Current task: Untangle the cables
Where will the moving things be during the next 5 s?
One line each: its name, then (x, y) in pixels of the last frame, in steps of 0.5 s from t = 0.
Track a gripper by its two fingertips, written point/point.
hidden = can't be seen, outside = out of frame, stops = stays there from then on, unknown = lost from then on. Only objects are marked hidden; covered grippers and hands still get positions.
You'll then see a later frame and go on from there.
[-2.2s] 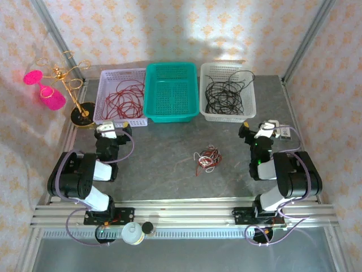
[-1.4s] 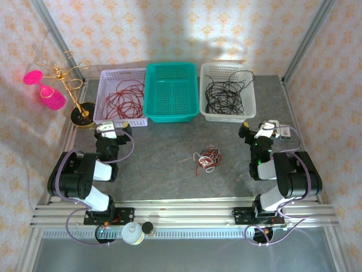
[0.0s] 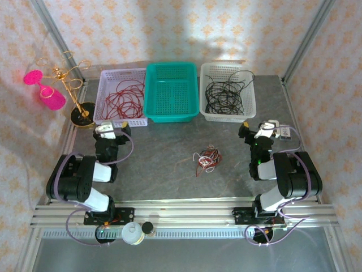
black cable: (209, 156) (209, 156) (209, 156) (209, 156) (209, 156) (209, 156) (209, 156) (206, 151) (198, 146) (195, 144) (193, 143)
thin white cable: (204, 158) (204, 158) (204, 158) (204, 158) (204, 158) (204, 158) (204, 158) (201, 156) (196, 152) (195, 152) (193, 150)
thick white cable: (208, 162) (208, 162) (208, 162) (208, 162) (208, 162) (208, 162) (208, 162) (204, 158) (198, 155) stops
red cable: (209, 159) (209, 159) (209, 159) (209, 159) (209, 159) (209, 159) (209, 159) (206, 155) (201, 151) stops
short black cable: (208, 158) (208, 158) (208, 158) (208, 158) (208, 158) (208, 158) (208, 158) (204, 155) (196, 154) (192, 156) (190, 156)
robot's left gripper: (103, 125)/(123, 122) (93, 118)/(113, 111) (127, 125)/(143, 121) (156, 137)/(170, 137) (162, 138)/(174, 139) (163, 139)/(175, 140) (164, 138)/(176, 139) (183, 134)/(193, 138) (200, 127)/(207, 132) (202, 124)/(202, 124) (197, 120)/(197, 120)
robot's right gripper: (247, 123)/(266, 129) (247, 106)/(266, 113) (228, 126)/(241, 130) (208, 142)/(220, 142) (210, 153)/(217, 153) (210, 148)/(218, 148) (216, 145)/(216, 145) (213, 133)/(213, 133) (198, 121)/(198, 121) (195, 119)/(196, 119) (214, 113)/(222, 113)

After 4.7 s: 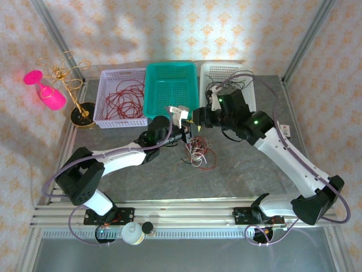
black cable: (195, 144) (192, 142) (191, 139) (188, 127) (184, 110) (181, 112) (178, 114) (174, 121) (176, 124) (171, 118) (214, 69)
thin white cable: (195, 151) (192, 148) (191, 149) (188, 152) (183, 156) (184, 154) stops
thick white cable: (197, 156) (196, 156) (196, 158) (196, 159) (190, 162) (191, 161) stops
red cable: (201, 152) (199, 153) (199, 154) (199, 156) (191, 159) (191, 157) (192, 154) stops
short black cable: (192, 156) (189, 156) (189, 156) (188, 158) (183, 160) stops
robot's left gripper: (200, 123)/(200, 123) (197, 115)/(197, 115) (198, 109)/(198, 109) (196, 91)/(196, 91) (186, 62)/(186, 62) (164, 27)/(164, 27) (173, 46)/(173, 46) (180, 69)/(180, 69) (182, 70)/(182, 70) (181, 69)/(182, 70) (169, 84)/(183, 86)
robot's right gripper: (194, 115)/(204, 114) (209, 134)/(217, 131) (190, 134)/(195, 129) (180, 135)/(183, 133) (179, 142)/(180, 141) (183, 146)/(186, 145) (187, 134)/(195, 131) (193, 117)/(203, 107) (173, 110)/(175, 101) (174, 101)/(174, 101) (220, 55)/(221, 55)

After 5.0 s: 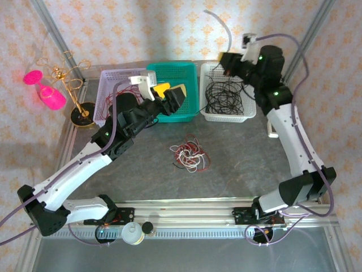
black cable: (214, 69) (238, 71) (225, 90) (224, 92) (224, 95) stops
thin white cable: (184, 152) (184, 152) (184, 152) (184, 152) (184, 152) (184, 152) (184, 152) (185, 151) (184, 149) (181, 145) (178, 141)
robot's left gripper: (169, 84)/(183, 85) (165, 95)/(178, 97) (164, 101)/(177, 102) (169, 112)/(183, 112) (168, 128)/(184, 128) (157, 146)/(169, 145) (163, 149)/(171, 152) (171, 148)/(175, 150) (176, 145)/(176, 145) (173, 139)/(173, 139) (170, 127)/(170, 127)
robot's right gripper: (219, 55)/(219, 55) (240, 63)/(240, 63) (229, 87)/(229, 88) (219, 92)/(225, 93) (229, 81)/(239, 84) (211, 134)/(218, 137) (209, 132)/(216, 135) (207, 132)/(214, 135) (194, 134)/(200, 133) (183, 139)/(187, 135) (178, 142)/(181, 138)

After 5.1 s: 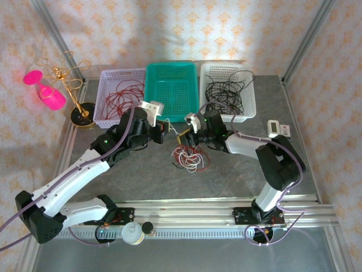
thin white cable: (178, 140) (170, 130) (167, 112) (161, 92) (167, 109) (169, 112) (170, 115) (173, 103) (179, 69) (178, 72) (173, 75)
robot's left gripper: (168, 124)/(168, 124) (156, 110)/(156, 110) (150, 85)/(150, 85) (147, 68)/(147, 68) (160, 85)/(160, 85) (163, 92)/(163, 92) (162, 97)/(162, 97) (144, 100)/(155, 95) (142, 104)/(154, 100) (160, 94)/(176, 96) (172, 81)/(186, 87)
robot's right gripper: (178, 139)/(181, 136) (182, 144)/(187, 142) (182, 147)/(188, 144) (188, 139)/(195, 136) (190, 108)/(196, 102) (169, 102)/(171, 93) (164, 98)/(164, 97) (175, 80)/(176, 80) (177, 26)/(177, 26) (172, 39)/(172, 39) (162, 53)/(163, 53)

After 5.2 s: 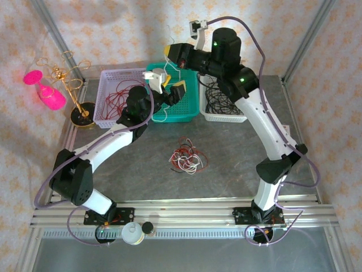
thin white cable: (171, 76) (175, 85) (171, 80) (167, 74) (155, 71) (132, 71) (169, 66) (169, 86) (174, 92) stops
robot's left gripper: (169, 76)/(183, 81) (173, 69)/(182, 72) (158, 62)/(158, 62) (133, 49)/(133, 49) (140, 38)/(140, 38) (133, 21)/(133, 21) (150, 31)/(150, 31) (163, 58)/(166, 57) (159, 81)/(170, 80) (153, 92)/(164, 92) (151, 122)/(163, 121)
robot's right gripper: (165, 51)/(165, 51) (167, 57)/(167, 57) (182, 68)/(182, 68) (206, 89)/(207, 89) (218, 95)/(219, 95) (214, 112)/(225, 111) (209, 115)/(220, 115) (208, 115)/(219, 116) (201, 129)/(210, 129) (201, 141)/(209, 142) (194, 158)/(201, 160)

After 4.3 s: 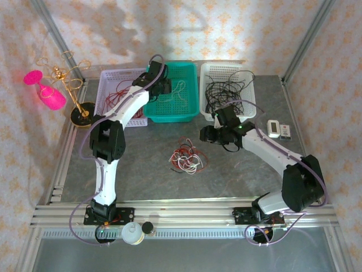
thick white cable: (187, 160) (187, 160) (187, 160) (187, 160) (185, 155) (184, 154) (184, 152) (184, 150) (182, 143) (178, 131) (173, 121)
robot's left gripper: (153, 86)/(166, 85) (151, 110)/(163, 109) (153, 128)/(164, 127) (154, 127)/(165, 126) (175, 123)/(184, 128) (179, 125)/(186, 133) (175, 132)/(182, 141) (180, 131)/(180, 131) (176, 116)/(176, 116) (173, 98)/(173, 98) (168, 89)/(168, 89)
robot's right gripper: (202, 137)/(211, 138) (198, 151)/(206, 153) (194, 160)/(200, 162) (199, 161)/(199, 161) (192, 136)/(193, 136) (190, 136)/(190, 136) (188, 133)/(188, 133) (182, 129)/(186, 129) (202, 133)/(209, 131) (176, 143)/(181, 133) (166, 136)/(169, 131)

